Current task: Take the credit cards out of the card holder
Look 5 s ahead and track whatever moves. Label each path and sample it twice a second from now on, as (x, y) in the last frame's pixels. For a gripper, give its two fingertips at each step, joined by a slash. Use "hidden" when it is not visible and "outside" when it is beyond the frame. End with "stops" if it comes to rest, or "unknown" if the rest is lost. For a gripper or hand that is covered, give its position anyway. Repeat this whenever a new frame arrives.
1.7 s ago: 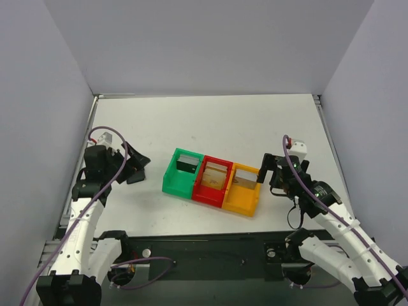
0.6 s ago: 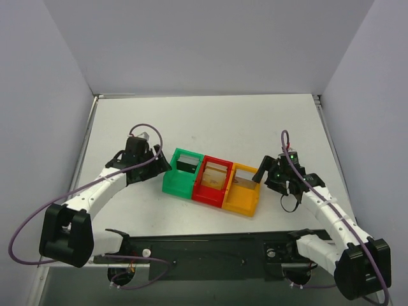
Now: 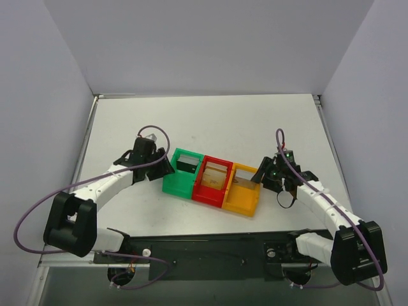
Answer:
green, red and orange bin tray: (212, 182) (213, 181) (214, 176) (215, 168) (215, 160) (216, 153) stops
black card holder: (135, 171) (135, 171) (135, 171) (135, 171) (135, 171) (135, 171) (135, 171) (135, 171) (135, 170) (138, 169) (146, 168)
robot's left gripper: (164, 175)/(175, 171) (167, 175)/(175, 172) (168, 171)/(175, 169) (171, 162)/(178, 160) (172, 153)/(178, 151) (169, 151)/(178, 146) (142, 152)/(159, 141) (120, 176)/(136, 162) (122, 182)/(137, 171) (133, 174)/(134, 173) (142, 168)/(142, 168)
robot's right gripper: (253, 180)/(262, 184) (256, 180)/(260, 182) (257, 177)/(260, 178) (258, 168)/(261, 169) (257, 157)/(260, 159) (253, 146)/(263, 154) (256, 152)/(268, 160) (244, 171)/(258, 175) (245, 176)/(258, 179) stops

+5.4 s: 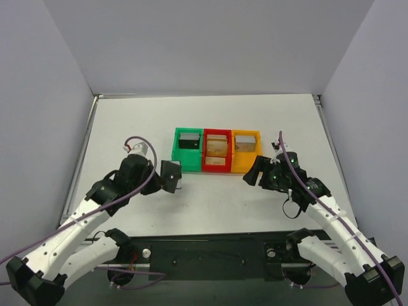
black card holder: (171, 177) (181, 193) (192, 204) (194, 206) (194, 206) (194, 207) (194, 207) (194, 207) (194, 207) (194, 207) (196, 209)
robot's left gripper: (164, 182)/(164, 182) (183, 211)/(183, 211) (179, 205)/(191, 202) (183, 205)/(183, 205) (189, 209)/(189, 209) (188, 209)/(189, 209) (176, 202)/(185, 199) (177, 209)/(186, 206) (182, 209)/(185, 208) (183, 210)/(186, 209) (185, 206)/(190, 205)
robot's right gripper: (245, 178)/(258, 181) (241, 187)/(254, 189) (239, 191)/(252, 192) (219, 205)/(232, 204) (216, 206)/(229, 204) (211, 204)/(224, 202) (202, 203)/(217, 202) (196, 199)/(209, 199) (194, 199)/(203, 200) (199, 200)/(200, 200) (200, 202)/(200, 202)

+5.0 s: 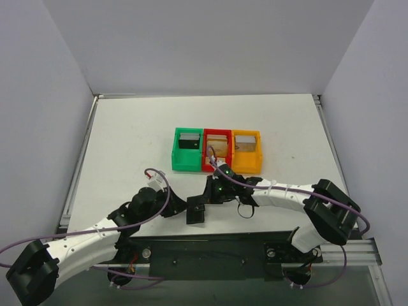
black card holder: (196, 210) (203, 209) (205, 207) (204, 203) (202, 203) (201, 200) (202, 196) stops
robot's left gripper: (185, 206)/(190, 204) (186, 212)/(193, 210) (194, 199)/(198, 201) (195, 197)/(197, 201) (198, 197)/(198, 201) (197, 197)/(196, 201) (198, 198)/(198, 199) (205, 188)/(207, 189) (203, 189)/(206, 190) stops
robot's right gripper: (200, 202)/(200, 202) (204, 201)/(204, 201) (209, 201)/(209, 201) (207, 194)/(207, 194) (205, 194)/(205, 194) (205, 194)/(205, 194) (206, 194)/(212, 192) (212, 191)/(223, 187) (213, 186)/(224, 183) (209, 186)/(220, 184) (207, 187)/(214, 186)

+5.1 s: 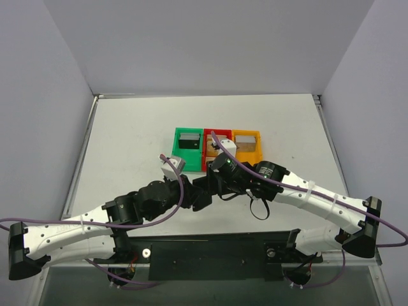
black card holder: (201, 194) (198, 193) (196, 192) (195, 190) (198, 185) (200, 187) stops
robot's left gripper: (200, 187)/(203, 189) (197, 187)/(200, 188) (192, 186)/(195, 187) (192, 184)/(195, 184) (196, 180)/(199, 180) (198, 183)/(201, 182) stops
robot's right gripper: (207, 187)/(213, 186) (205, 187)/(206, 186) (205, 187)/(205, 187) (208, 189)/(216, 187) (206, 193)/(215, 190) (205, 190)/(215, 186) (204, 189)/(213, 185) (206, 189)/(212, 186) stops

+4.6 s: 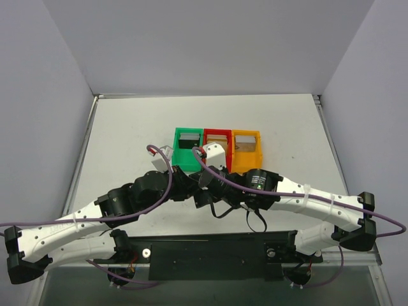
black card holder: (202, 188) (201, 187) (200, 185) (203, 184) (212, 188) (217, 193) (220, 197) (220, 200) (221, 202) (221, 202) (225, 201)
robot's left gripper: (200, 184)/(202, 184) (199, 182)/(201, 182) (196, 179)/(198, 179) (199, 180)/(201, 180) (211, 183)/(211, 183) (216, 189)/(215, 190) (219, 191)/(218, 192) (220, 193)/(218, 194) (220, 195)/(218, 197) (221, 195)/(219, 197) (220, 183)/(209, 193)
robot's right gripper: (208, 187)/(208, 187) (209, 186)/(209, 186) (218, 184)/(218, 184) (224, 184)/(232, 183) (235, 181)/(245, 180) (237, 187)/(244, 184) (235, 189)/(241, 185) (235, 189)/(239, 186) (232, 190)/(236, 187) (226, 191)/(226, 191) (229, 187)/(229, 187)

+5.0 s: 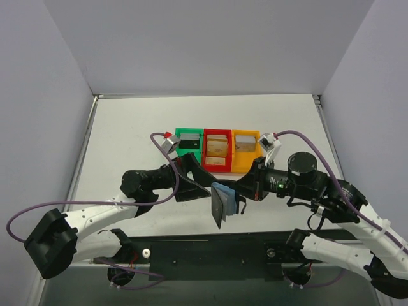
black card holder: (225, 201) (235, 196) (235, 189) (233, 197) (227, 203) (225, 204) (223, 204) (221, 201) (217, 182) (213, 177) (211, 179)
robot's left gripper: (219, 183)/(209, 193) (221, 184)/(214, 194) (220, 185)/(215, 193) (192, 169)/(187, 188) (210, 180)/(204, 190) (210, 188)/(207, 192) (209, 186)/(201, 197) (204, 195)/(203, 195) (201, 169)/(201, 169) (193, 172)/(194, 172) (200, 170)/(200, 171)
robot's right gripper: (230, 187)/(230, 187) (240, 182)/(240, 182) (242, 184)/(242, 184) (245, 191)/(245, 191) (237, 197)/(237, 197) (237, 199)/(237, 199) (235, 199)/(235, 199) (233, 198)/(233, 198) (230, 185)/(240, 179) (233, 181)/(245, 175) (213, 182)/(225, 175)

